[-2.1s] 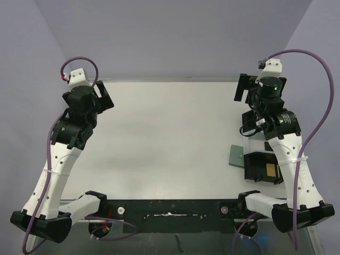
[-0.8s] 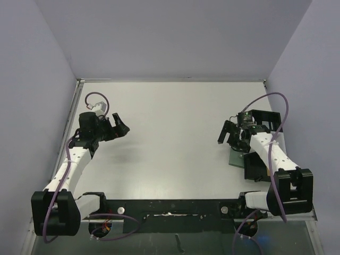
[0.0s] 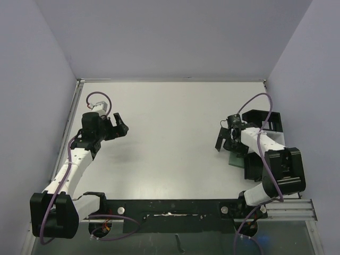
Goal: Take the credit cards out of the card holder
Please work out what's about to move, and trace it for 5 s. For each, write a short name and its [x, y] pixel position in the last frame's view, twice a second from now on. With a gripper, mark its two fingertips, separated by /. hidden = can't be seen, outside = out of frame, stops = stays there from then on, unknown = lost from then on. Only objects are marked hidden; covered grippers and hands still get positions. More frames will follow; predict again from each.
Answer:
green card holder: [238, 157] [212, 154] [207, 155] [195, 158] [188, 160] stops
black and white three-compartment tray: [263, 145] [263, 145] [263, 145] [263, 145] [263, 145] [263, 145] [263, 145] [263, 144] [250, 140] [233, 134] [214, 128]
robot's right gripper: [219, 151]/[236, 157] [194, 153]/[212, 152] [208, 143]/[226, 147] [183, 156]/[199, 156] [220, 122]/[236, 132] [260, 125]/[270, 140] [257, 125]/[264, 136] [257, 126]/[262, 133] [246, 128]/[249, 131] [226, 127]/[229, 130] [200, 123]/[203, 124]

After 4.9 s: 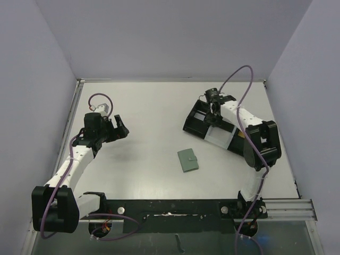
black and white three-compartment tray: [221, 129] [197, 127] [188, 128] [183, 129] stops
robot's left gripper: [114, 135]/[128, 131] [114, 135]/[128, 131] [114, 135]/[128, 131] [114, 135]/[128, 131] [116, 135]/[129, 131] [129, 140]/[141, 138] [127, 139]/[139, 137] [125, 138]/[138, 136] [125, 138]/[138, 136] [123, 134]/[136, 132] [120, 133]/[132, 130]
robot's right gripper: [208, 124]/[212, 126] [181, 126]/[184, 126] [172, 130]/[175, 130] [162, 125]/[172, 125] [175, 121]/[189, 121] [205, 126]/[219, 129] [215, 123]/[229, 128] [208, 127]/[221, 132] [208, 131]/[220, 135] [191, 144]/[204, 147] [184, 154]/[192, 154]

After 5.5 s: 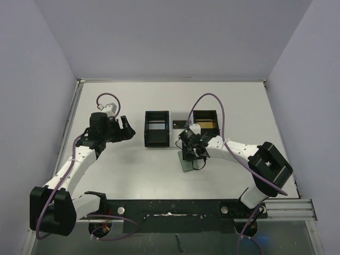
green card holder: [188, 160] [186, 161] [179, 164] [178, 165] [178, 165] [178, 165] [178, 165] [176, 165] [175, 165] [171, 165] [163, 165]
robot's left gripper: [123, 134]/[135, 132] [152, 152]/[162, 151] [160, 164]/[169, 162] [164, 162]/[172, 160] [159, 156]/[167, 154] [154, 155]/[164, 152] [147, 155]/[160, 151] [143, 155]/[157, 151] [148, 155]/[161, 152] [146, 152]/[159, 149] [144, 152]/[157, 148]
robot's right gripper: [186, 158]/[191, 158] [188, 158]/[189, 158] [181, 162]/[181, 162] [186, 158]/[187, 158] [192, 159]/[202, 162] [182, 156]/[196, 159] [178, 160]/[190, 160] [191, 161]/[193, 162] [188, 161]/[189, 161] [176, 159]/[176, 159] [168, 158]/[168, 158]

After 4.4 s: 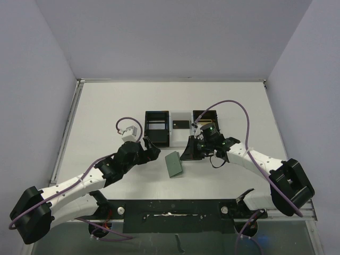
green card holder: [174, 165] [165, 165] [166, 166] [171, 161] [176, 162] [178, 165] stops
robot's left gripper: [147, 153]/[159, 150] [145, 151]/[157, 147] [143, 152]/[156, 148] [149, 154]/[160, 151] [163, 159]/[172, 158] [168, 158]/[177, 158] [169, 157]/[177, 157] [183, 165]/[185, 165] [183, 169]/[187, 170] [179, 167]/[184, 168] [161, 154]/[167, 154]
robot's right gripper: [181, 159]/[181, 159] [168, 158]/[168, 158] [168, 157]/[168, 157] [183, 151]/[183, 151] [196, 173]/[196, 174] [195, 174]/[195, 174] [195, 173]/[195, 174] [195, 170]/[196, 170] [194, 151]/[198, 153] [182, 161]/[185, 161] [180, 162]/[184, 163]

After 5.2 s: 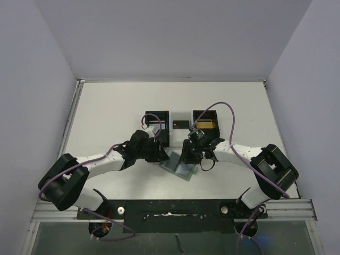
robot's left gripper: [164, 158]/[169, 158] [171, 168]/[172, 168] [161, 160]/[165, 160] [143, 158]/[154, 154] [142, 162]/[154, 157] [146, 162]/[157, 158] [154, 163]/[165, 160] [153, 160]/[163, 156] [154, 163]/[162, 158] [158, 163]/[165, 159] [168, 166]/[171, 164]
robot's right gripper: [180, 161]/[184, 162] [177, 159]/[185, 160] [172, 160]/[184, 161] stops

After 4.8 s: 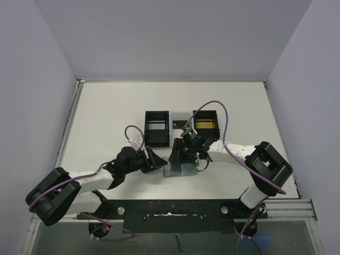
robot's left gripper: [162, 165]/[167, 162] [171, 166]/[173, 165] [172, 166]/[173, 165] [172, 167]/[173, 166] [174, 164]/[177, 163] [182, 165]/[186, 164] [177, 163]/[183, 163] [173, 161]/[179, 161] [179, 162]/[184, 161] [177, 162]/[182, 161] [180, 160]/[186, 160]
robot's right gripper: [170, 160]/[178, 162] [170, 160]/[177, 162] [169, 159]/[177, 161] [172, 154]/[181, 157] [180, 144]/[190, 147] [187, 146]/[199, 150] [191, 145]/[198, 149] [184, 153]/[188, 155] [188, 158]/[193, 160] [182, 153]/[187, 155] [187, 162]/[192, 164]

